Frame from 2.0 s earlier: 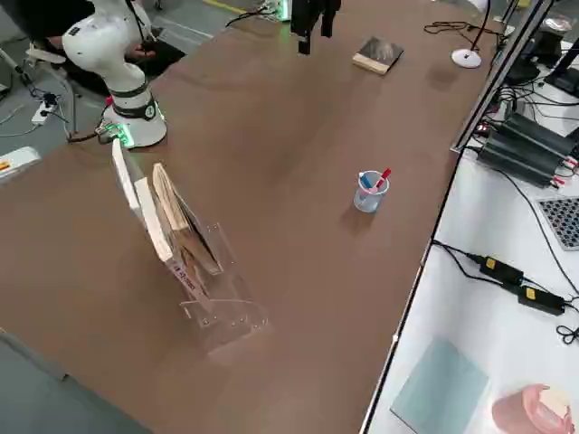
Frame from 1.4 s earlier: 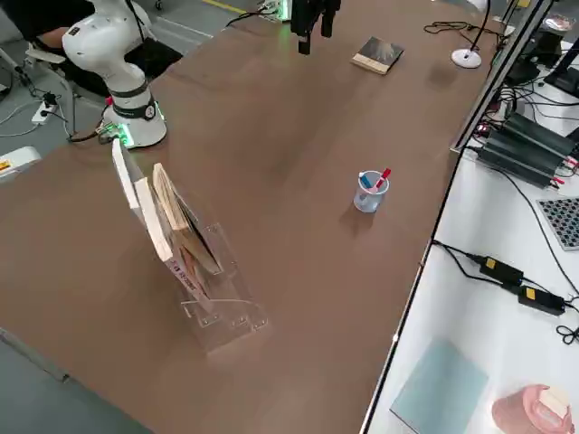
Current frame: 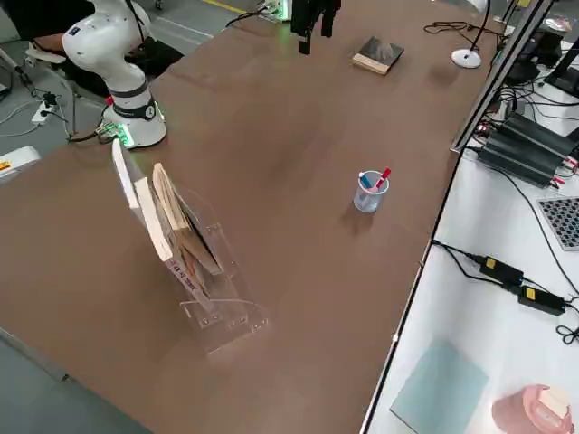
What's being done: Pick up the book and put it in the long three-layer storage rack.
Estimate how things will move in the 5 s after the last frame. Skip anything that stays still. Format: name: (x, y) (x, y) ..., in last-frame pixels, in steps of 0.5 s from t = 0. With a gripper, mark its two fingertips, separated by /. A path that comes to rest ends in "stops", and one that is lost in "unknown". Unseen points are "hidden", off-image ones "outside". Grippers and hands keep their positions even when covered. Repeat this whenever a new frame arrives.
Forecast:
robot's left gripper: outside outside outside/(407, 3) (402, 5)/(406, 13) (399, 6)/(404, 15) (395, 13)/(399, 24) (392, 18)/(396, 30) (393, 23)/(397, 34) (394, 28)/(396, 39) (396, 29)/(398, 40) (395, 33)/(397, 44)

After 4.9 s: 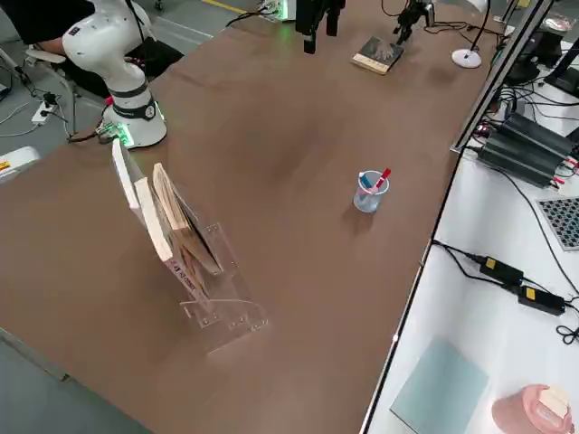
robot's left gripper: (396, 32)/(398, 43) (395, 35)/(396, 46) (394, 37)/(396, 48) (394, 39)/(395, 49) (394, 40)/(395, 50) (395, 41)/(396, 51) stops

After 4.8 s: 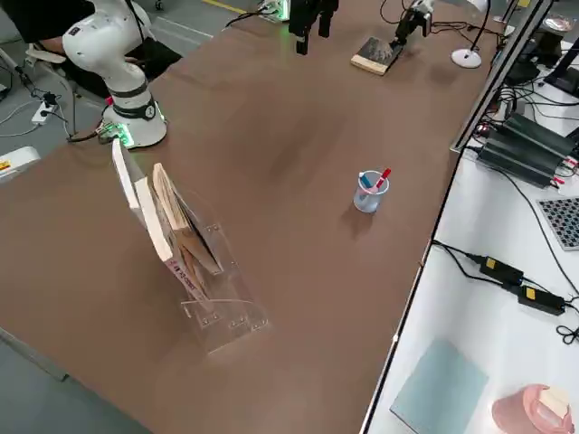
small dark-covered book: (376, 56) (376, 55) (375, 53) (377, 48) (382, 37) (386, 27) (390, 17) (394, 7) (390, 6) (385, 8) (374, 19)
robot's left gripper: (394, 45)/(394, 48) (393, 45)/(393, 45) (393, 44)/(393, 44) (395, 36)/(395, 36) (402, 27)/(402, 27) (409, 17)/(409, 17) (414, 7)/(414, 7) (415, 2)/(415, 3) (414, 1)/(414, 1) (409, 5)/(408, 5) (399, 12)/(399, 12)
robot's right gripper: (303, 52)/(323, 36) (303, 52)/(323, 36) (303, 52)/(323, 36) (303, 52)/(323, 36) (303, 52)/(323, 36) (303, 52)/(323, 36) (303, 51)/(323, 34) (302, 49)/(322, 31) (301, 45)/(321, 24) (305, 40)/(325, 12) (309, 41)/(328, 7)

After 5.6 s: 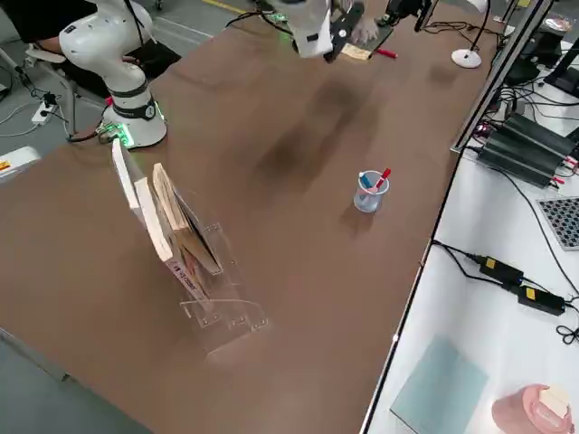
small dark-covered book: (360, 35) (354, 39) (349, 42) (343, 46) stops
robot's left gripper: (381, 27)/(381, 27) (376, 31)/(376, 31) (365, 36)/(365, 36) (366, 37)/(366, 37) (365, 38)/(365, 38) stops
robot's right gripper: (310, 44)/(329, 10) (310, 59)/(329, 26) (311, 66)/(329, 36) (310, 75)/(324, 45) (309, 80)/(322, 49) (310, 82)/(323, 52) (309, 91)/(322, 62) (313, 87)/(325, 59) (315, 82)/(327, 55) (318, 73)/(326, 55) (322, 65)/(324, 60)

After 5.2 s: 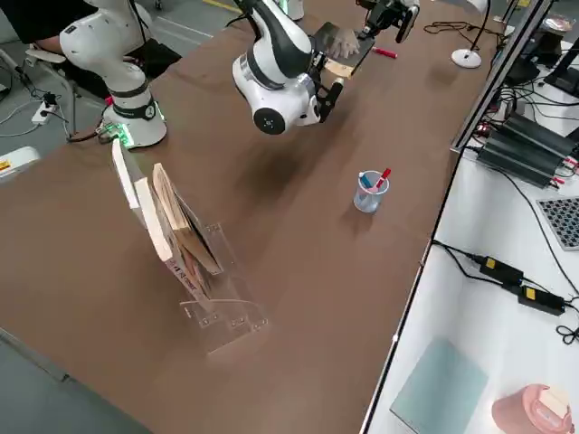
small dark-covered book: (340, 49) (339, 53) (338, 57) (336, 63) (332, 81) (327, 99) (315, 118) (294, 136) (277, 154) (265, 170) (256, 185)
robot's left gripper: (362, 40)/(362, 40) (363, 36)/(361, 42) (367, 28)/(361, 46) (375, 26)/(369, 48) (395, 21)/(393, 41) (389, 21)/(393, 35) (398, 20)/(406, 27) (408, 10)/(418, 12) outside outside outside
robot's right gripper: (322, 64)/(324, 60) (323, 63)/(325, 58) (322, 65)/(325, 61) (321, 71)/(323, 67) (317, 82)/(320, 77) (310, 94)/(314, 90) (298, 106)/(303, 102) (277, 122)/(282, 118) (257, 136)/(263, 133) (250, 148)/(257, 146) (242, 164)/(249, 162)

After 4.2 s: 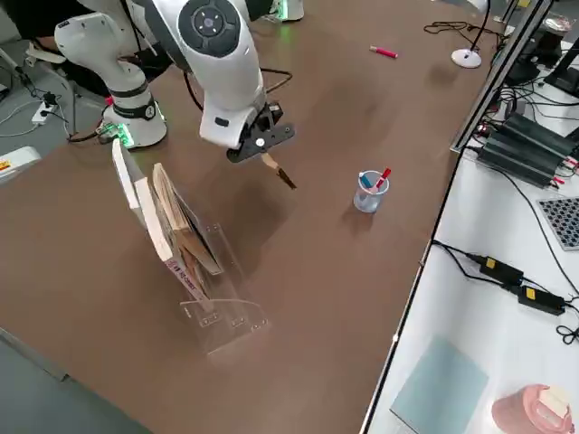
small dark-covered book: (271, 161) (261, 176) (253, 190) (244, 202) (236, 214) (231, 222) (228, 229) (223, 233) (219, 236) (218, 241) (222, 249)
robot's right gripper: (254, 141)/(260, 138) (247, 155)/(253, 152) (239, 169)/(245, 167) (227, 183)/(233, 181) (222, 193)/(229, 191) (218, 200)/(225, 198) (216, 208)/(222, 206) (210, 216)/(217, 214) (205, 220)/(212, 218) (210, 229)/(216, 227) (212, 233)/(219, 231)

